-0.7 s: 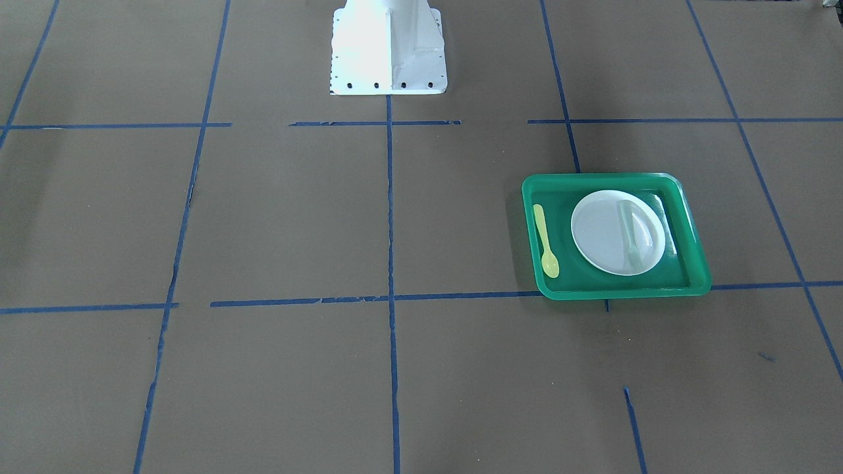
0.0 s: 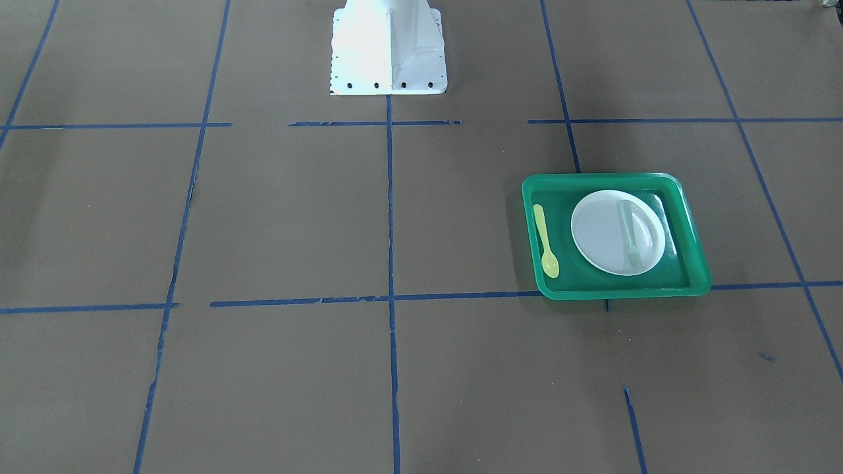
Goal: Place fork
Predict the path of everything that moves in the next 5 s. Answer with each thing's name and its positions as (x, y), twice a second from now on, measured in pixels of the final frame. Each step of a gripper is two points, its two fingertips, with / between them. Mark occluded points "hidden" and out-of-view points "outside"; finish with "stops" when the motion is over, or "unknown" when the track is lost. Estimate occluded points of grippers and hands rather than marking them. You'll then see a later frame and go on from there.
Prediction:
pale green plastic fork: (630, 233) (630, 233) (630, 233) (630, 233) (630, 233) (630, 233) (630, 233) (628, 234) (631, 234) (653, 233) (676, 232)
robot's left gripper: outside outside (774, 203)/(722, 196) (683, 230)/(636, 227) (654, 226)/(609, 224) (648, 226)/(606, 224) (641, 226)/(608, 224) (633, 226)/(613, 225) (625, 224)/(615, 224) (631, 217)/(621, 216) (678, 215)/(668, 214)

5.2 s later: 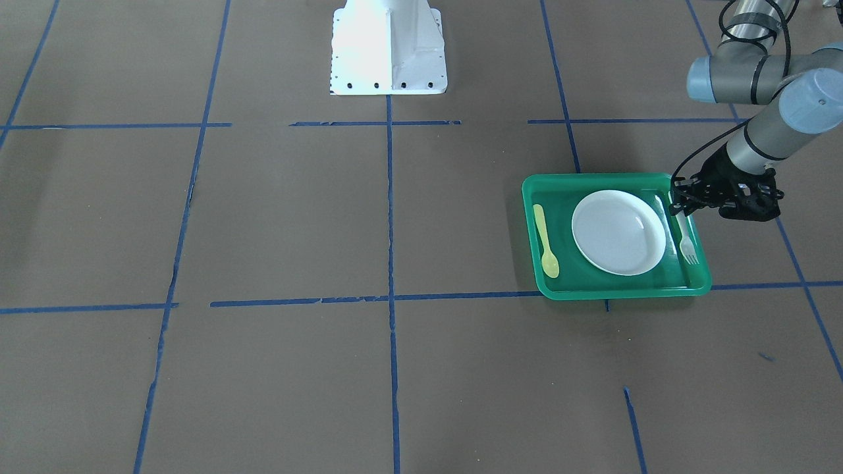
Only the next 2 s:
robot's left gripper: (682, 216)/(672, 215) (683, 219)/(673, 218) (705, 217)/(668, 216) (811, 206)/(763, 203) outside

